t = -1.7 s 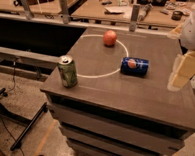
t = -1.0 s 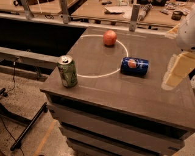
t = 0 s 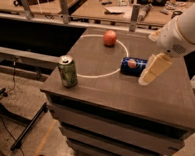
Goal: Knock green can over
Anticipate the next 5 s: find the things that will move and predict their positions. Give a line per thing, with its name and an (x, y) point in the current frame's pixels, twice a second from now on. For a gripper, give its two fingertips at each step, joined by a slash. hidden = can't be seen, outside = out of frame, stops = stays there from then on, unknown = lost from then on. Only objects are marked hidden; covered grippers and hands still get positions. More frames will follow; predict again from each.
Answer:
robot gripper with yellow fingers: (142, 83)/(150, 37) (132, 82)/(140, 39) (122, 81)/(131, 39) (115, 80)/(125, 39) (113, 80)/(124, 39) (102, 76)/(116, 36) (89, 73)/(107, 33) (78, 72)/(98, 34) (70, 75)/(92, 40) (63, 78)/(86, 46) (58, 80)/(82, 49)

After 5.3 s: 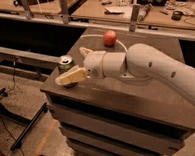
green soda can: (67, 71) (67, 71) (67, 71) (66, 72) (67, 70) (68, 64) (68, 52) (68, 54) (81, 57) (95, 59) (107, 62)
robot gripper with yellow fingers: (57, 81)/(81, 49) (54, 80)/(77, 49) (53, 75)/(71, 51) (54, 69)/(64, 55) (55, 67)/(64, 53) (54, 62)/(63, 48) (50, 52)/(59, 38) (49, 56)/(57, 41) (64, 60)/(70, 46) (79, 65)/(84, 50) (92, 69)/(96, 53)

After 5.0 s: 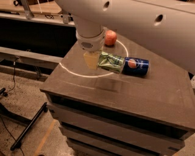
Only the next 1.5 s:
green soda can: (107, 62) (107, 70) (105, 76) (104, 79)
robot gripper with yellow fingers: (92, 69)/(96, 53) (93, 77)/(97, 61) (90, 82)/(94, 67) (89, 85)/(93, 69)

